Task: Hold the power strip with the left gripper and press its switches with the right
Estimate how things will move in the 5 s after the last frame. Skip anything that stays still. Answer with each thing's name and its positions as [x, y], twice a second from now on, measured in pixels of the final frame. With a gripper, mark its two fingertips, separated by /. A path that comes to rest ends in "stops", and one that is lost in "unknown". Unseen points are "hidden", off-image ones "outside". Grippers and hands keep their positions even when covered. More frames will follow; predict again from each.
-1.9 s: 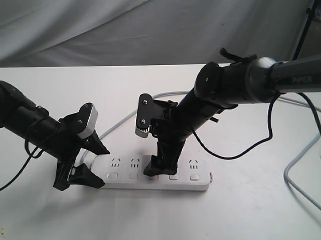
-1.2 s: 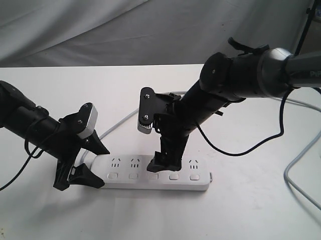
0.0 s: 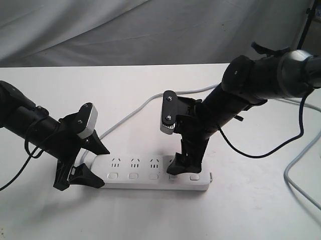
robot's right gripper: [166, 175]/[169, 135] [167, 178]/[169, 138] [167, 179]/[170, 139] [168, 180]/[171, 140] [170, 180]/[172, 140] [168, 180]/[170, 138] [162, 167]/[167, 123] [181, 168]/[186, 127] [182, 169]/[186, 128] [182, 173]/[186, 133] [183, 176]/[186, 135]

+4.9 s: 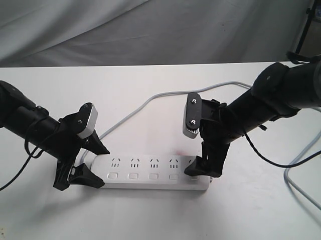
robot's right gripper: [183, 175]/[186, 134] [185, 179]/[189, 140] [189, 180]/[195, 142] [189, 175]/[195, 136] [179, 139]/[193, 100] [177, 133]/[193, 94] [178, 123]/[188, 100] [176, 125]/[178, 121] [179, 124]/[179, 124] stops

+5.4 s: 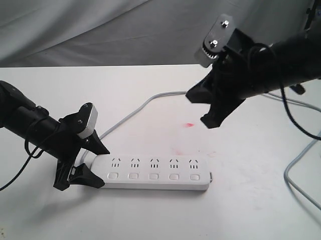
robot's right gripper: [187, 98]/[187, 98] outside outside outside outside outside outside outside stops

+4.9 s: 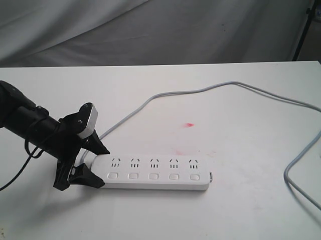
robot's left gripper: [112, 160]/[107, 187] [112, 160]/[107, 187] [112, 160]/[107, 187] [113, 162]/[108, 189] [116, 155]/[110, 193] [112, 142]/[111, 157] [108, 124]/[108, 124] [115, 124]/[115, 124] [114, 119]/[114, 119] [8, 9]/[8, 9] outside

